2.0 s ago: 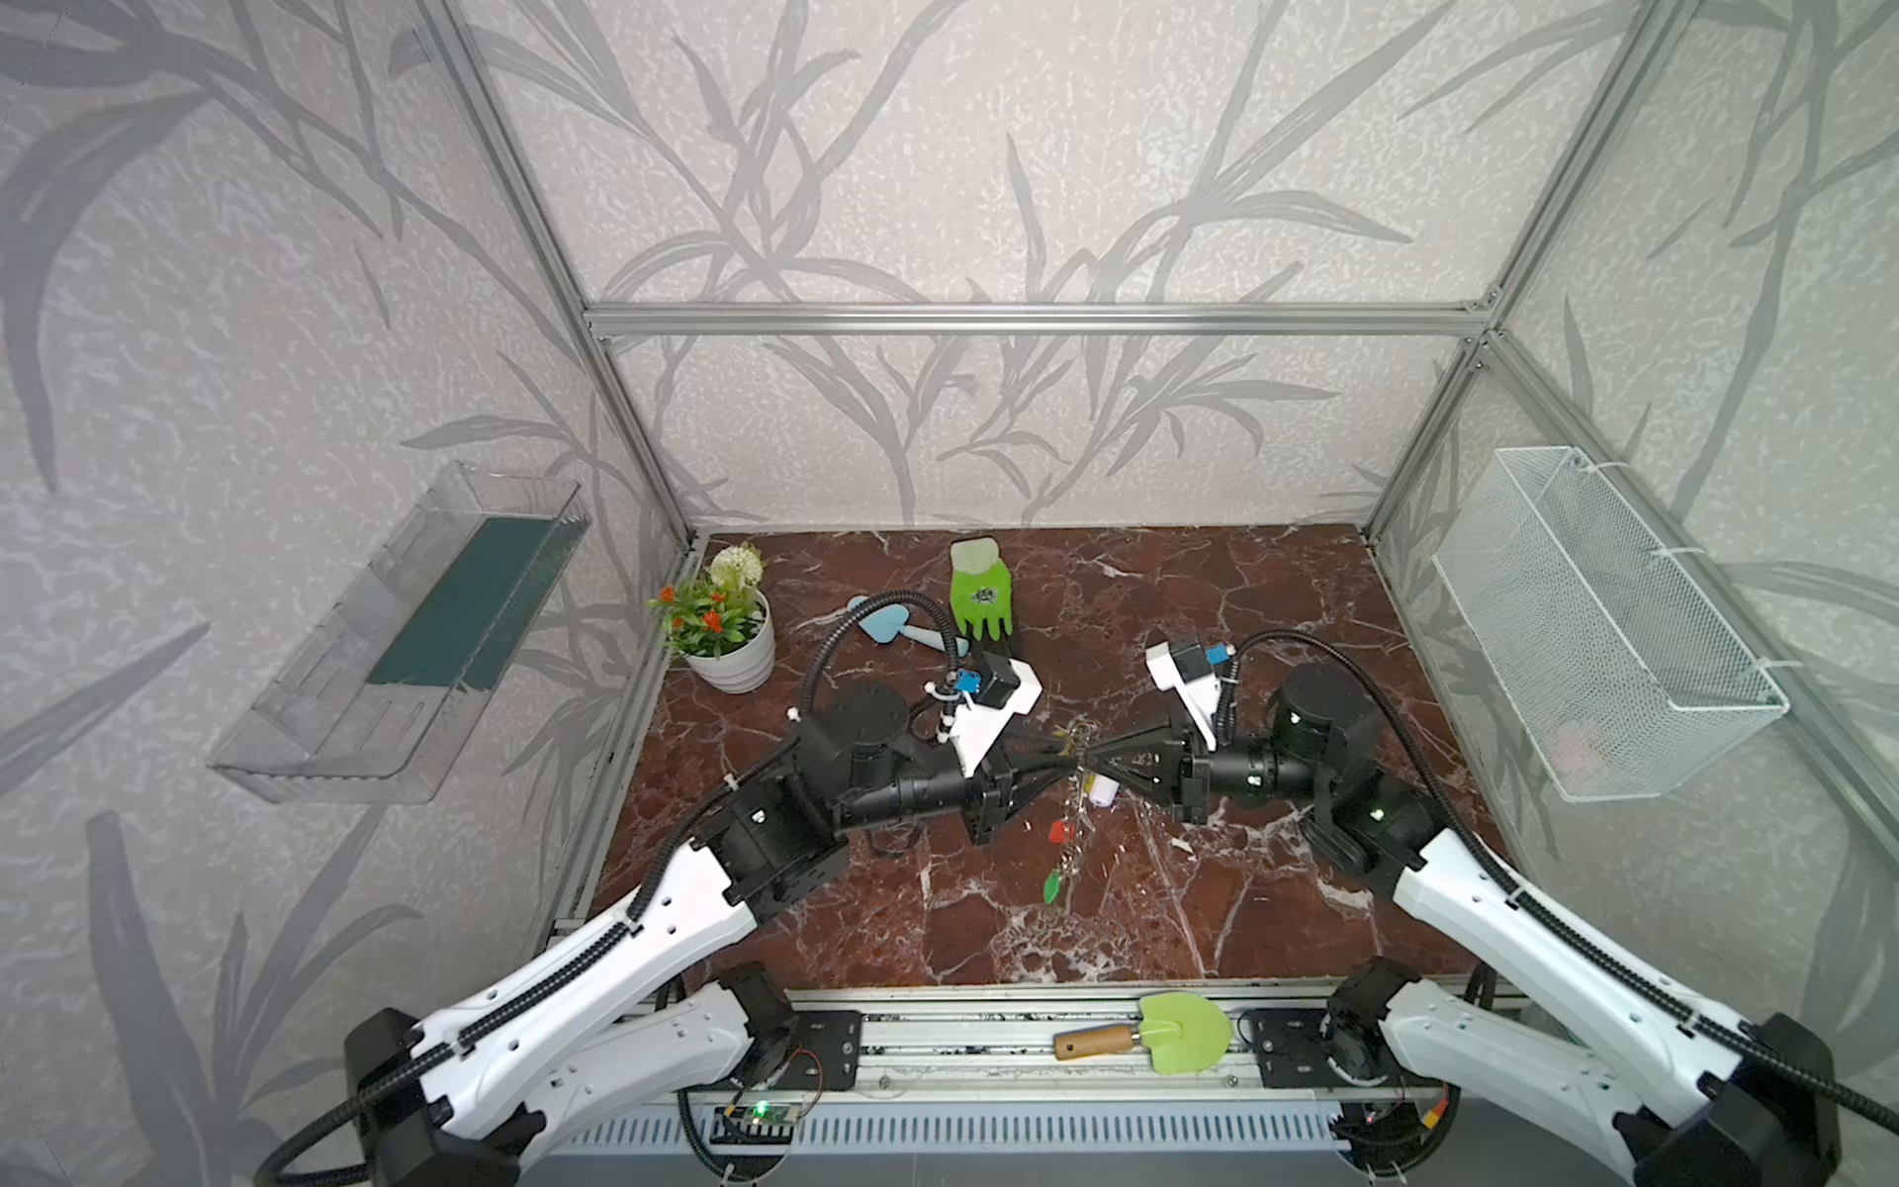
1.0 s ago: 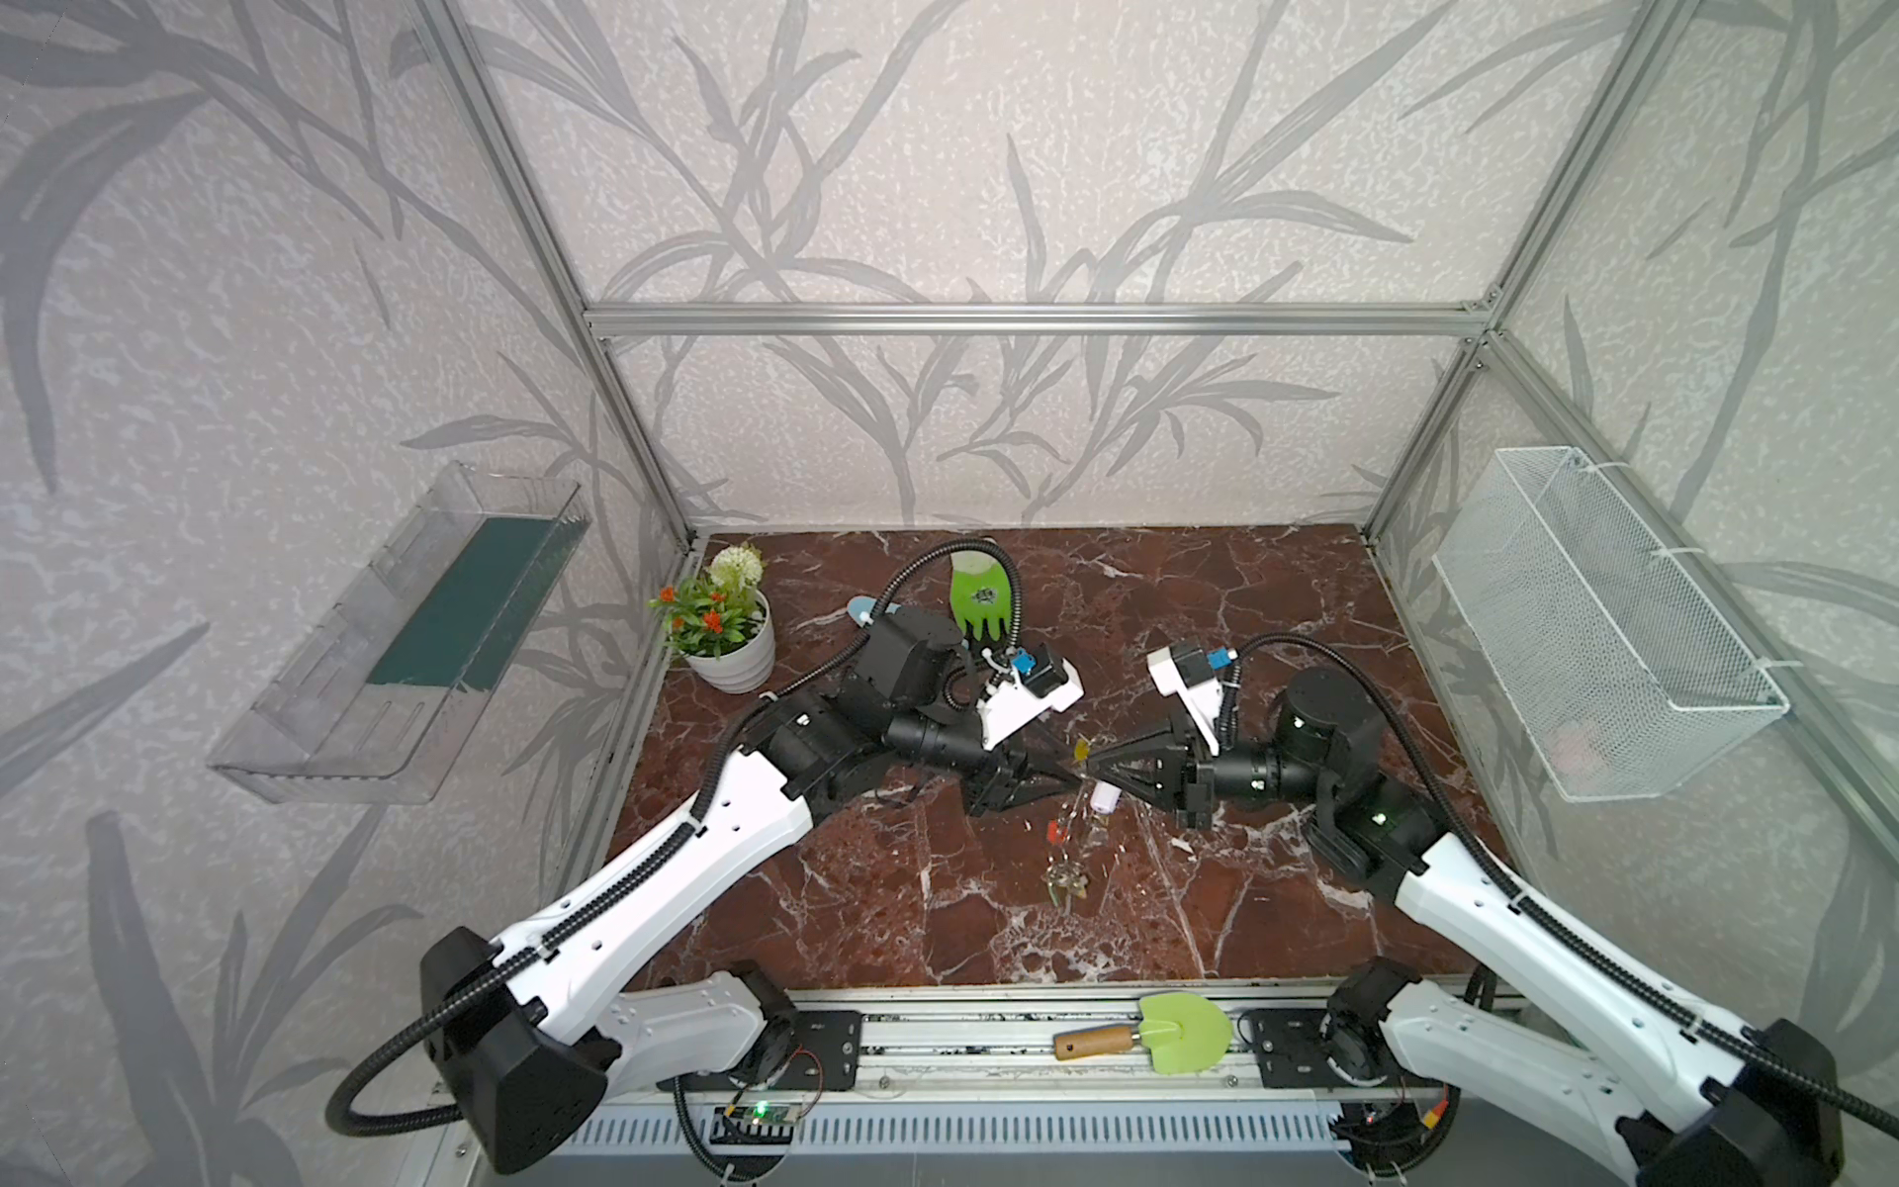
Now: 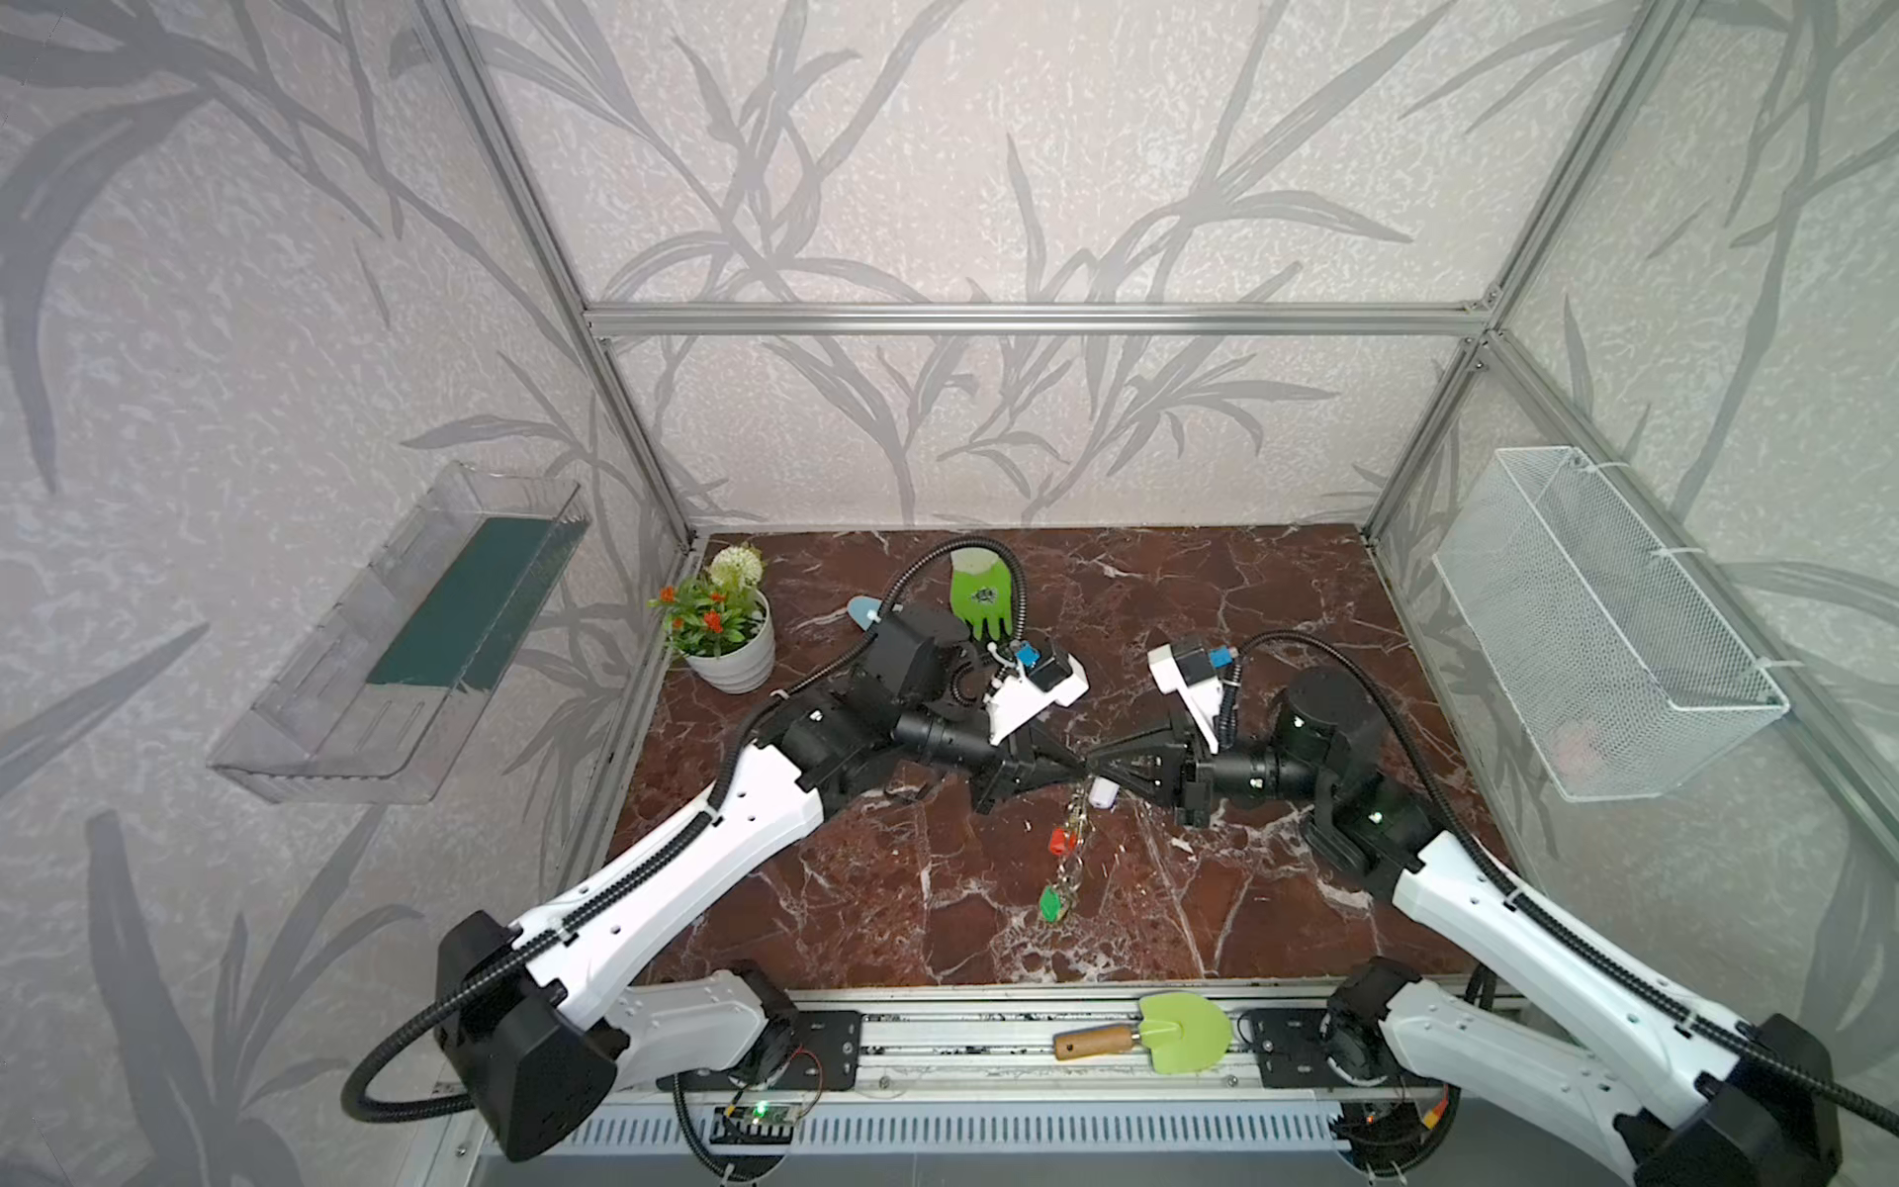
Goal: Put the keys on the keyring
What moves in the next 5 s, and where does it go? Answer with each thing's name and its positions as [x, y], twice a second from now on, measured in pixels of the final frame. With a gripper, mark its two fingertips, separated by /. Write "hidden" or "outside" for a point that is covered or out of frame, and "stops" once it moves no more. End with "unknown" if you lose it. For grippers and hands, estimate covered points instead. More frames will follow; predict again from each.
large metal keyring with colored key tags: [1071, 822] [1067, 810] [1062, 798] [1060, 796] [1056, 795] [1053, 789] [1044, 791] [1047, 782] [1069, 778] stops
key with pale lilac tag: [1101, 789] [1089, 777] [1077, 766] [1075, 768] [1077, 769] [1071, 769] [1059, 767] [1059, 759] [1072, 757] stops
robot's left gripper: [1086, 772]/[1086, 773] [1070, 757]/[1070, 757] [1064, 753]/[1064, 753] stops
robot's right gripper: [1084, 760]/[1084, 758] [1087, 761]/[1087, 752] [1086, 761]/[1089, 736] [1078, 750]/[1078, 742] [1082, 746]/[1082, 745] [1076, 746]/[1076, 745] [1054, 753]/[1054, 752] [1054, 749]/[1056, 743] [1102, 740]/[1110, 722] [1075, 747]/[1080, 724] [1069, 743]/[1070, 729]

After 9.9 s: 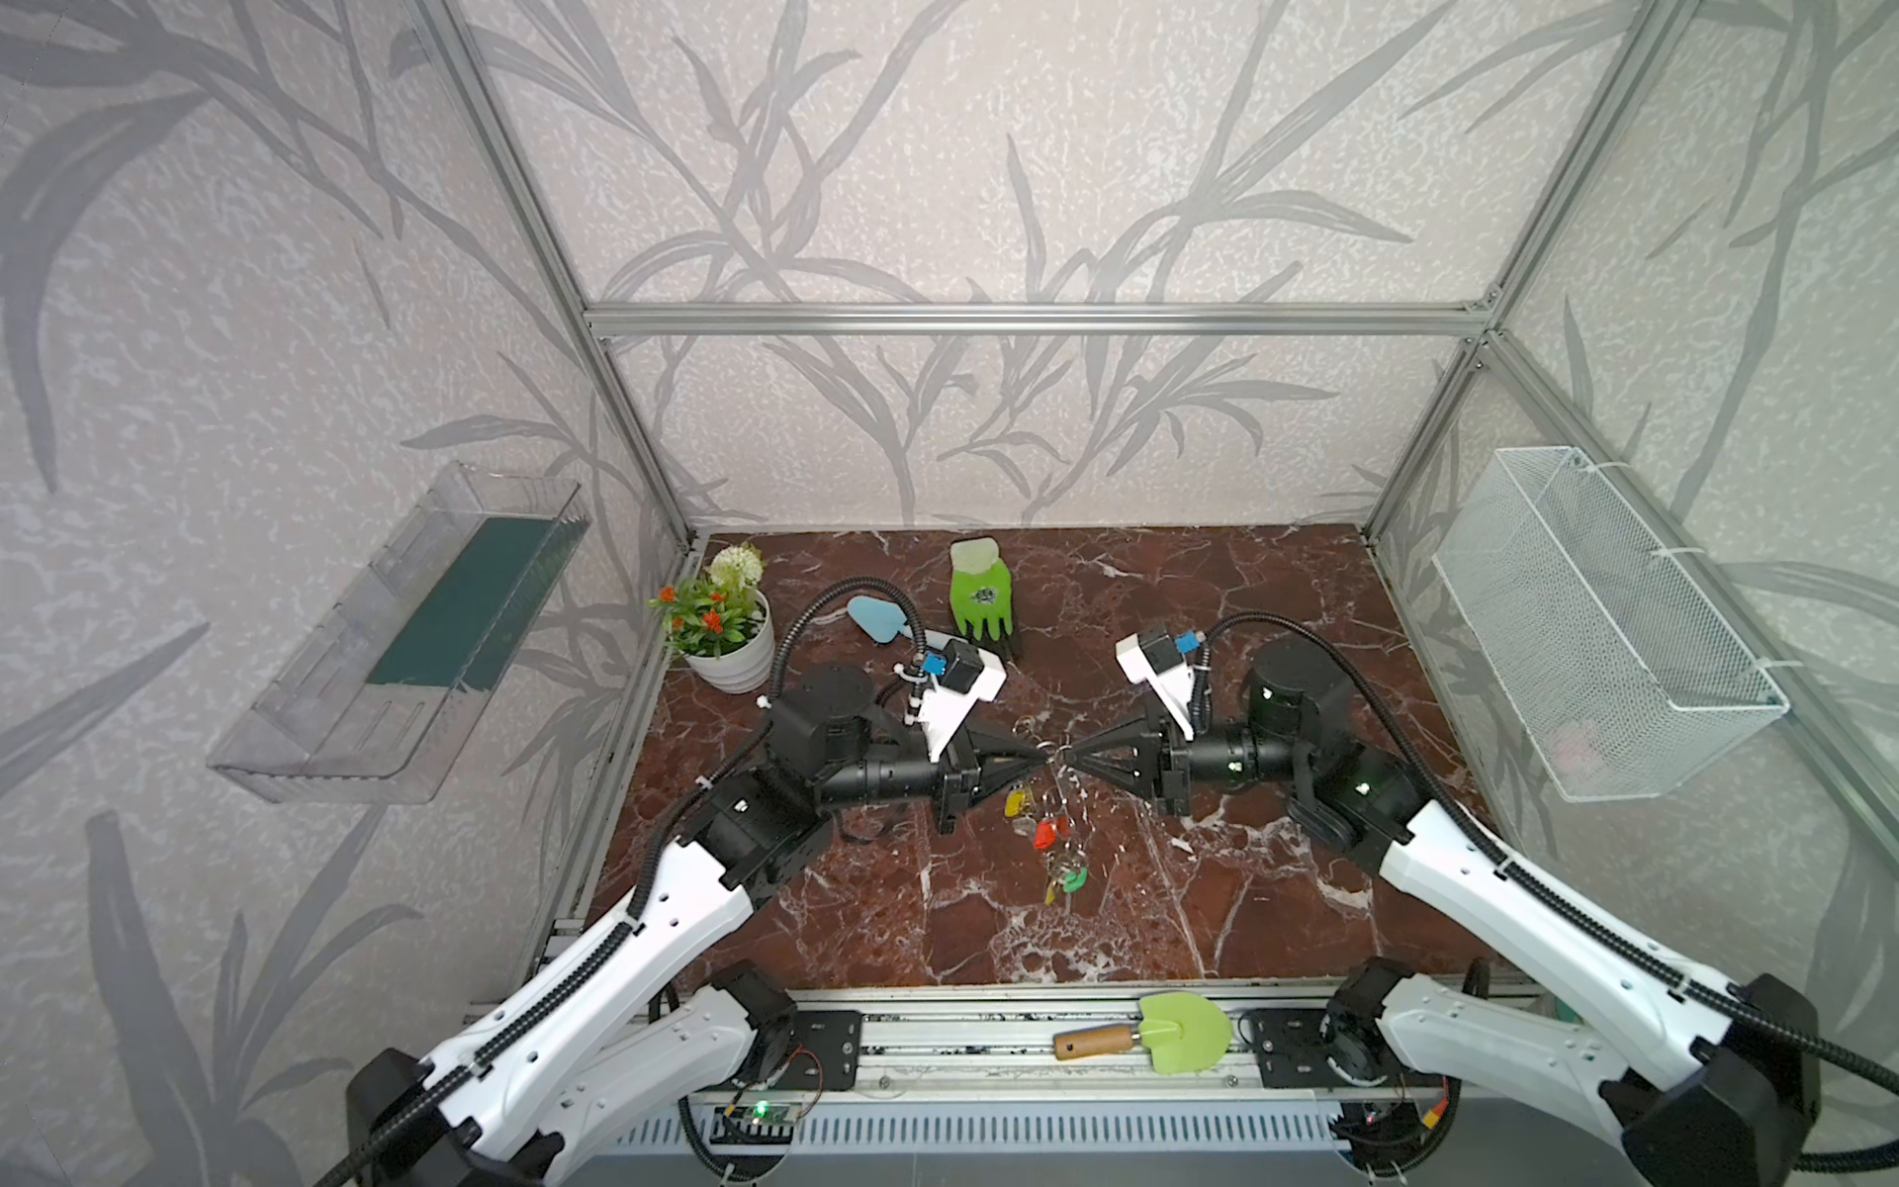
robot's left gripper: [1042, 755]/[1042, 755] [1041, 742]/[1041, 742] [1038, 730]/[1038, 730] [1037, 715]/[1037, 715] [1043, 724]/[1043, 724] [1054, 731]/[1054, 731] [1056, 732]/[1056, 733] [1057, 735]/[1057, 735] [1059, 753]/[1061, 756] stops
robot's right gripper: [1064, 753]/[1064, 752] [1057, 747]/[1057, 747] [1052, 747]/[1052, 742] [1045, 748]/[1045, 747] [1102, 706]/[1105, 688] [1065, 746]/[1063, 725] [1060, 742]/[1059, 740] stops

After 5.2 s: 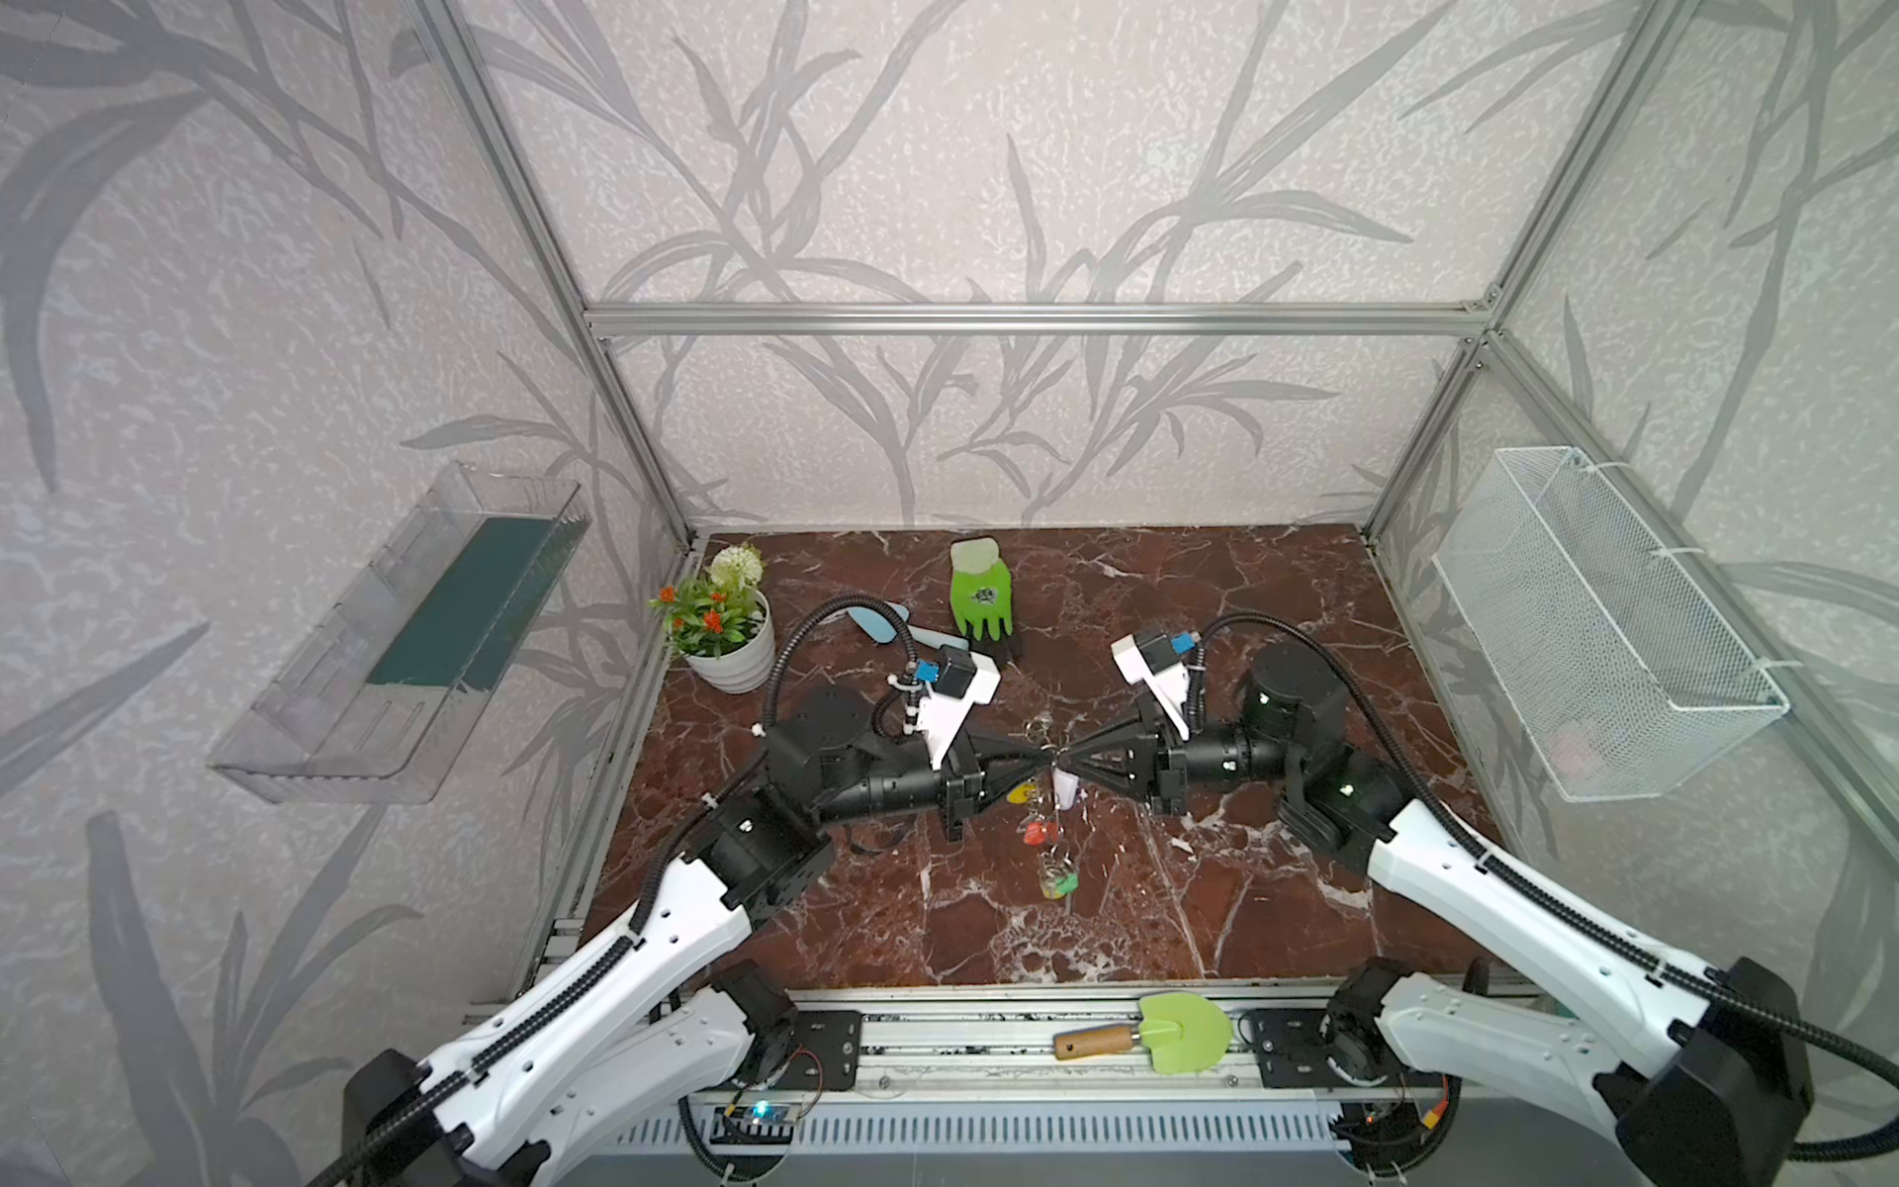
large metal keyring with colored key tags: [1047, 801] [1027, 789] [1014, 777] [1030, 782] [1054, 799] [1059, 801] [1057, 801] [1055, 798] [1050, 795] stops

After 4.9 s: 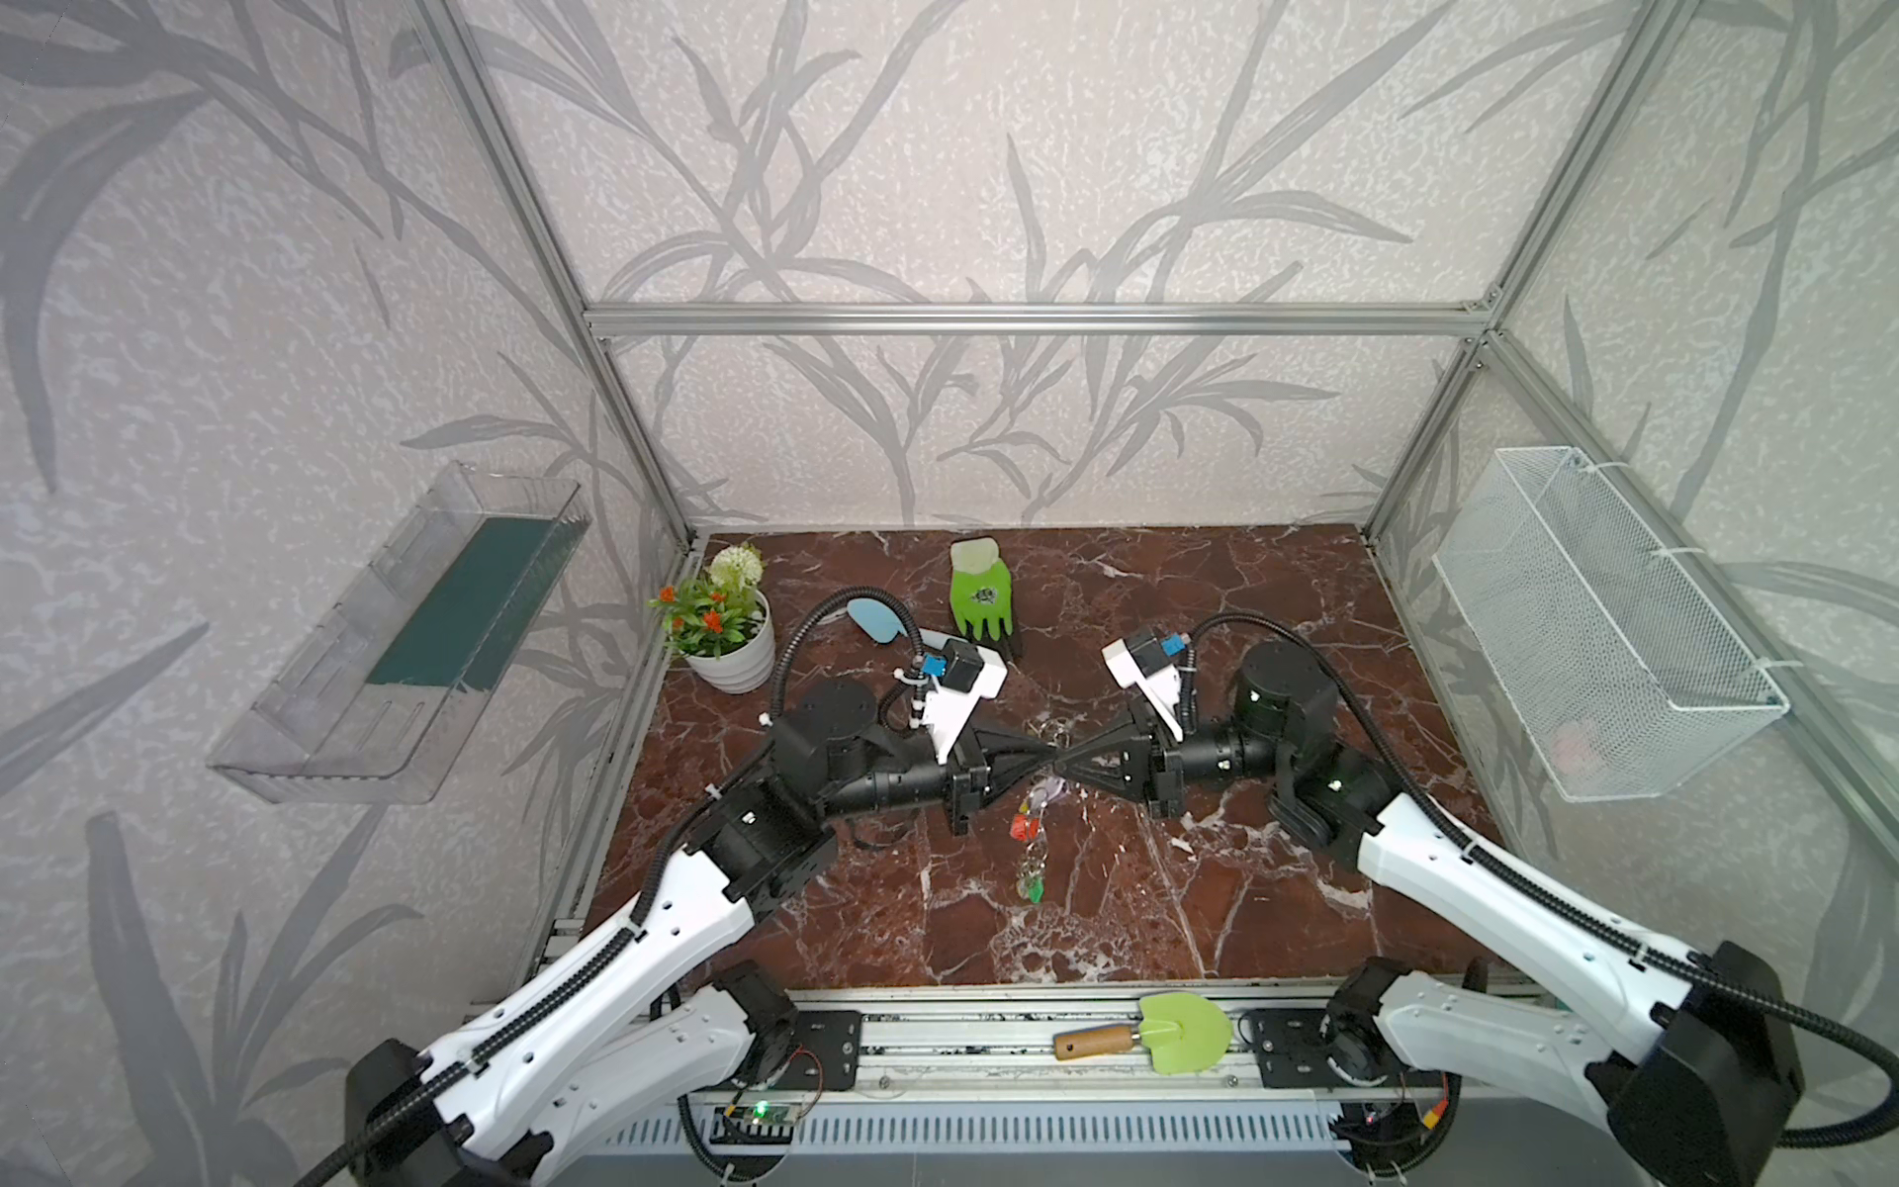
key with pale lilac tag: [1047, 786] [1053, 792] [1056, 797] [1052, 796] [1050, 787] [1047, 783] [1042, 783] [1052, 770] [1052, 799] [1048, 815] [1059, 828]

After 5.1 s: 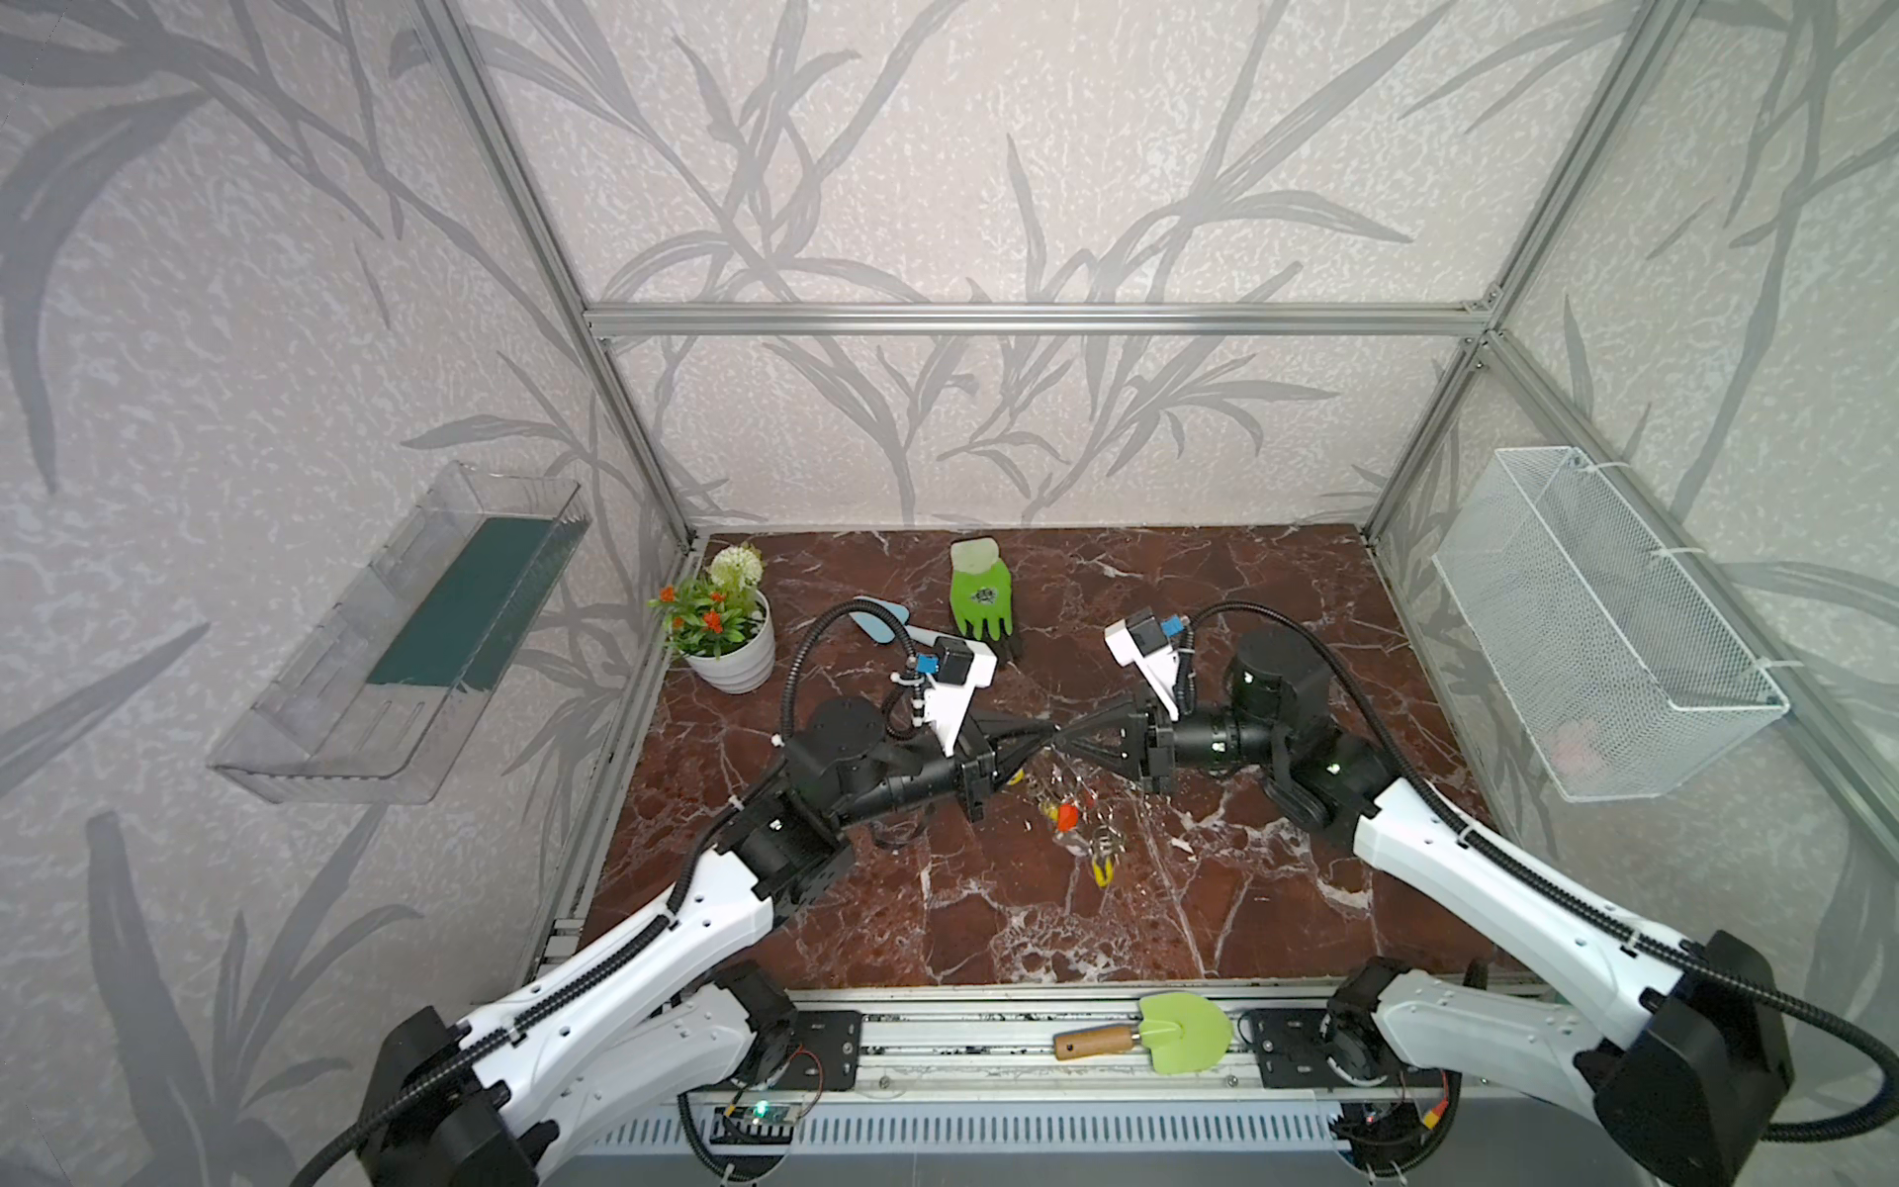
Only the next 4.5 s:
large metal keyring with colored key tags: [1071, 786] [1065, 800] [1051, 807] [1042, 805] [1044, 797] [1046, 789] [1038, 782] [1020, 788] stops
key with pale lilac tag: [1062, 831] [1043, 838] [1033, 833] [1056, 794] stops

